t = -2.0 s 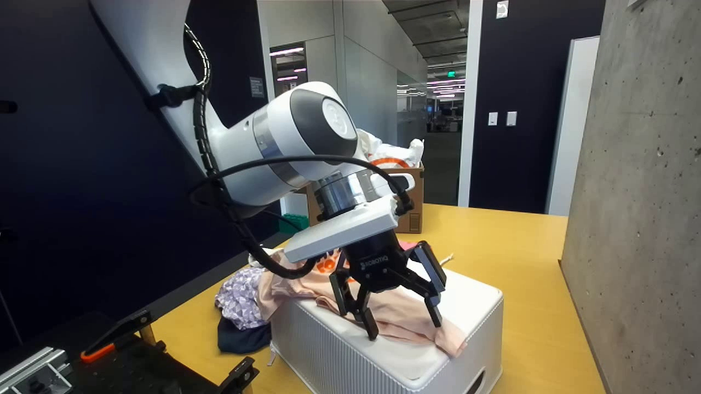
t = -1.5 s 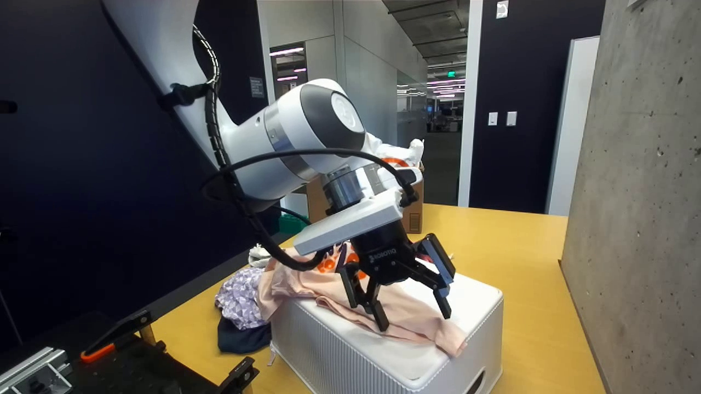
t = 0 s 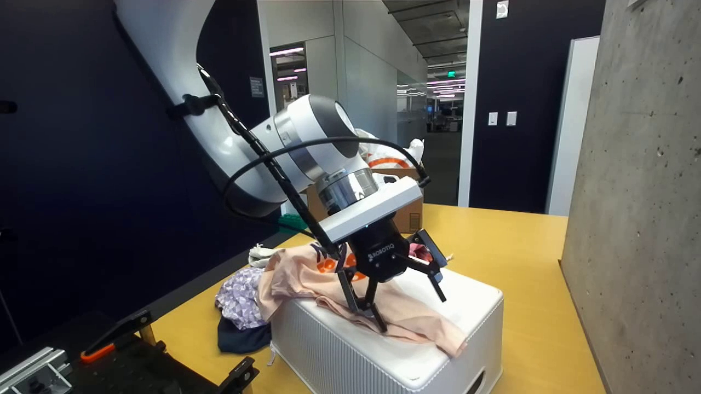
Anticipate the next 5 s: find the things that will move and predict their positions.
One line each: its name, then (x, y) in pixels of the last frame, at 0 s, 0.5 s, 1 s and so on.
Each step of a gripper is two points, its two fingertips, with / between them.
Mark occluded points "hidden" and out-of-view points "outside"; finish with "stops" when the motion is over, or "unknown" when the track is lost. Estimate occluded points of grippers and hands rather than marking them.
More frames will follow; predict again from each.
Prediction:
peach printed T-shirt: (353, 296) (353, 296) (353, 296) (355, 294) (368, 286) (377, 273) (382, 258) (374, 262) (361, 272) (353, 284) (355, 298)
gripper: (441, 300)/(389, 328) (441, 301)/(398, 329) (430, 316)/(416, 326) (427, 317)/(426, 317) (458, 279)/(457, 280) (476, 222)/(475, 223) (472, 186)/(471, 187) (486, 161)/(485, 162) (432, 175)/(431, 175) (387, 214)/(387, 215) (366, 278)/(356, 283)

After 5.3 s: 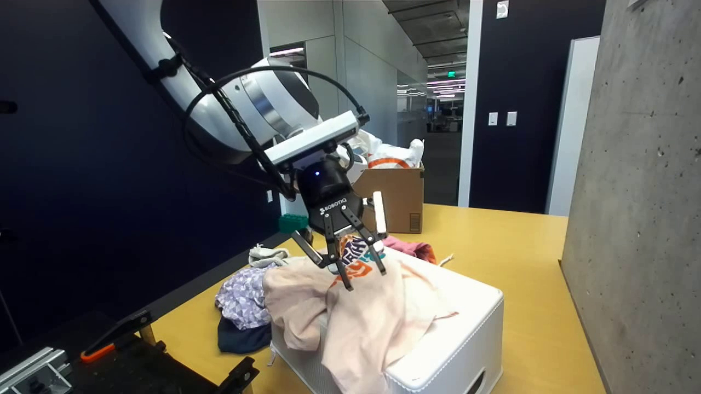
peach printed T-shirt: (356, 305) (356, 305) (356, 305) (356, 305) (357, 305) (359, 304) (361, 303) (369, 301) (384, 303) (404, 308) (403, 312)
gripper: (383, 272)/(354, 286) (449, 247)/(397, 269) (447, 249)/(399, 262) (465, 262)/(415, 271) (469, 283)/(419, 288) (455, 290)/(430, 293) (449, 289)/(444, 289) (464, 267)/(460, 268) (503, 272)/(498, 274) (535, 290)/(529, 292) (539, 277)/(513, 285)

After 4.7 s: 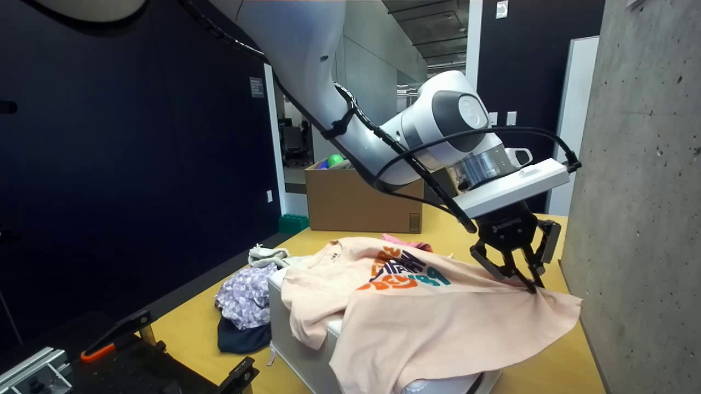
peach printed T-shirt: (411, 310) (400, 313) (400, 313) (400, 313) (400, 313) (400, 313) (400, 313) (400, 313) (398, 311) (389, 309) (385, 306)
gripper: (541, 292)/(535, 293) (521, 265)/(487, 276) (438, 228)/(391, 241) (340, 232)/(295, 238) (308, 250)/(265, 254) (320, 265)/(277, 268) (321, 277)/(295, 278) (308, 278)/(305, 279) (301, 264)/(300, 264) (286, 259)/(285, 259) (273, 258)/(272, 258)

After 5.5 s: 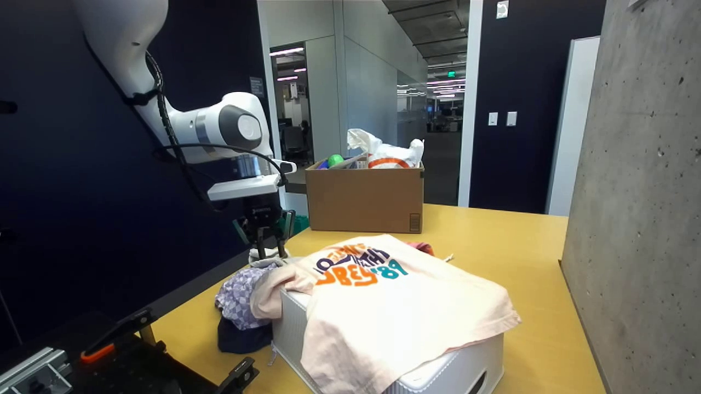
peach printed T-shirt: (381, 304) (381, 304) (381, 304) (381, 304) (381, 305) (382, 305) (383, 306) (386, 309) (390, 315) stops
gripper: (282, 255)/(265, 257) (298, 256)/(258, 261) (312, 276)/(264, 283) (335, 298)/(281, 306) (391, 311)/(333, 316) (409, 330)/(352, 330) (423, 338)/(364, 334) (444, 357)/(379, 350) outside/(407, 378) (489, 363)/(414, 354) (443, 311)/(386, 310)

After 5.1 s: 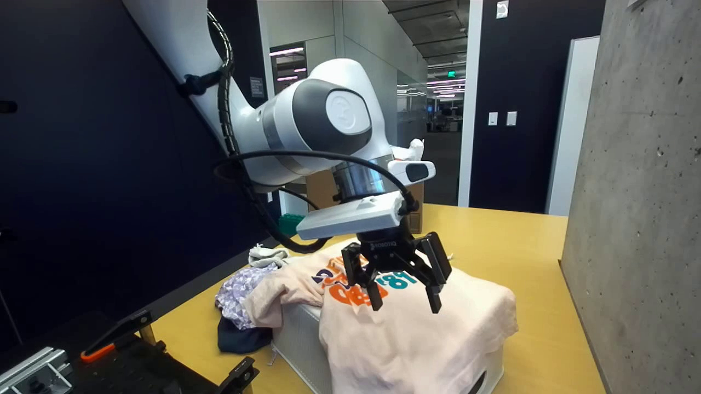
gripper: (437, 310)/(382, 309) (421, 324)/(370, 319) (450, 346)/(392, 337) (469, 356)/(406, 344) (438, 305)/(383, 304) (405, 307)/(354, 307) (382, 321)/(330, 318) (390, 321)/(334, 319) (405, 334)/(350, 333) (403, 347)/(349, 344) (390, 362)/(334, 353)

